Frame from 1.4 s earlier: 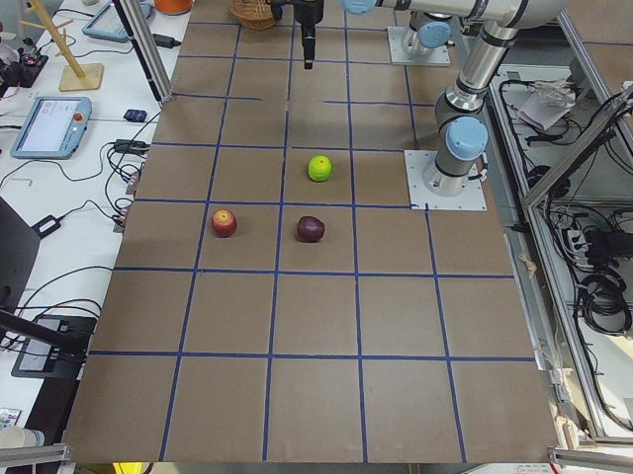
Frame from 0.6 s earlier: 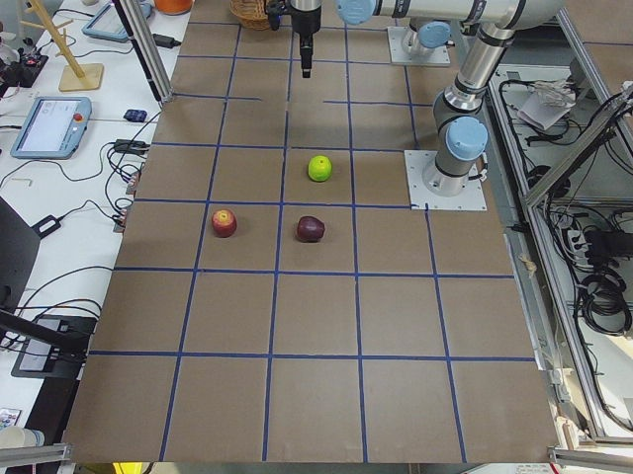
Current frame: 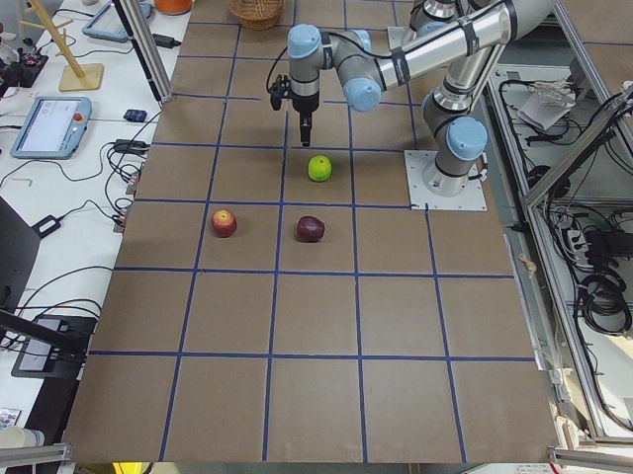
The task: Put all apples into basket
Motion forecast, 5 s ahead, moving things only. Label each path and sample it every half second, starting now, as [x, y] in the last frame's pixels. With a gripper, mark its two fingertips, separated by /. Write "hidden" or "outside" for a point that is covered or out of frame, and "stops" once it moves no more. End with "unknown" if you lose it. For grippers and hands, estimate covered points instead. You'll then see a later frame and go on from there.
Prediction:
green apple: [319, 168] [319, 168] [319, 168] [310, 157] [289, 110] [284, 90] [283, 94] stops
robot's left gripper: [307, 147]/[308, 126] [316, 172]/[316, 153] [320, 179]/[319, 160] [313, 172]/[310, 155] [294, 120]/[286, 106] [291, 99]/[277, 88] [293, 98]/[278, 85] [285, 109]/[276, 93] [291, 154]/[293, 133] [306, 219]/[313, 195] [310, 239]/[319, 217]
robot's right gripper: outside outside outside outside outside [320, 0]/outside [313, 9]/outside [299, 27]/[302, 16] [288, 60]/[295, 49] [279, 83]/[288, 71] [278, 95]/[287, 82]

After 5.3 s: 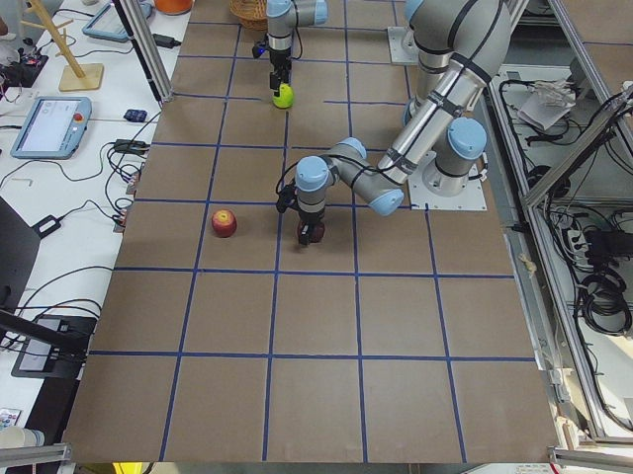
green apple: [283, 96] [283, 97] [278, 80] [269, 49] [261, 18] hidden hidden hidden hidden hidden hidden
dark red apple: [311, 230] [296, 209] [290, 178] [291, 140] [292, 102] [291, 92] [291, 96] stops
red-yellow apple: [224, 223] [224, 223] [224, 223] [224, 223] [224, 223] [224, 223] [224, 223] [224, 223] [224, 223] [224, 222] [236, 209]
robot's left gripper: [307, 242]/[316, 219] [293, 229]/[299, 210] [288, 178]/[287, 161] [297, 132]/[291, 117] [298, 101]/[289, 88] [293, 99]/[282, 84] [275, 99]/[265, 82] [242, 148]/[244, 129] [221, 210]/[232, 189] [221, 229]/[231, 207] [220, 235]/[229, 216]
robot's right gripper: [278, 98]/[287, 85] [278, 103]/[286, 91] [282, 108]/[289, 97] [266, 84]/[274, 73] [254, 31]/[262, 21] [260, 2]/outside outside outside outside outside [271, 39]/[270, 25]

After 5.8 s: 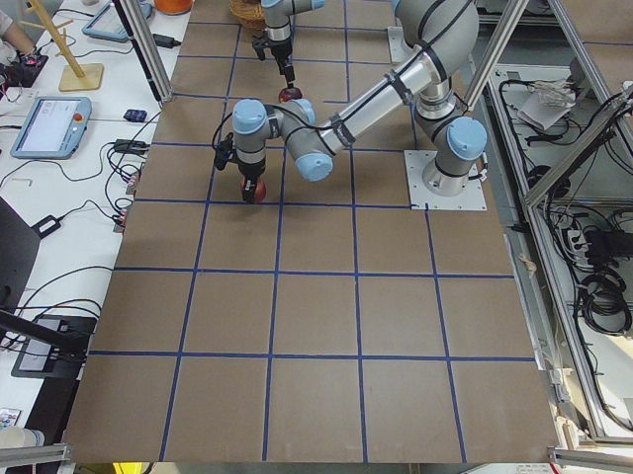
dark red apple: [291, 98] hidden hidden hidden [259, 18] hidden hidden hidden hidden hidden hidden
red-yellow apple: [253, 190] [280, 151] [292, 125] [294, 107] [294, 94] stops
robot's left gripper: [249, 204]/[254, 185] [288, 164]/[286, 146] [298, 139]/[292, 122] [301, 122]/[292, 107] [300, 100]/[289, 87] [299, 99]/[288, 87] [290, 88]/[278, 72] [290, 66]/[285, 49] [314, 65]/[314, 47] [306, 70]/[308, 51] [304, 69]/[307, 50]
robot's right gripper: [291, 89]/[284, 76] [299, 105]/[291, 92] [295, 111]/[287, 99] [275, 78]/[272, 67] [257, 19]/[259, 9] outside [261, 3]/outside [261, 1]/outside [260, 6]/outside [269, 53]/[274, 40] [278, 82]/[284, 70]

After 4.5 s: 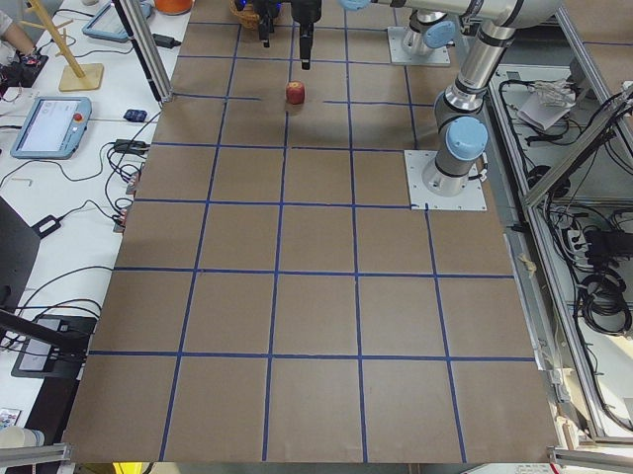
red-yellow apple: [295, 93] [295, 93] [295, 93] [295, 93] hidden hidden hidden hidden hidden [261, 7] [261, 7]
robot's right gripper: [268, 49]/[273, 36] [277, 81]/[283, 68] [285, 93]/[291, 79] [292, 98]/[297, 85] [292, 98]/[297, 88] [276, 50]/[283, 41] [264, 2]/outside [260, 6]/outside [263, 14]/[265, 4] [267, 3]/outside outside

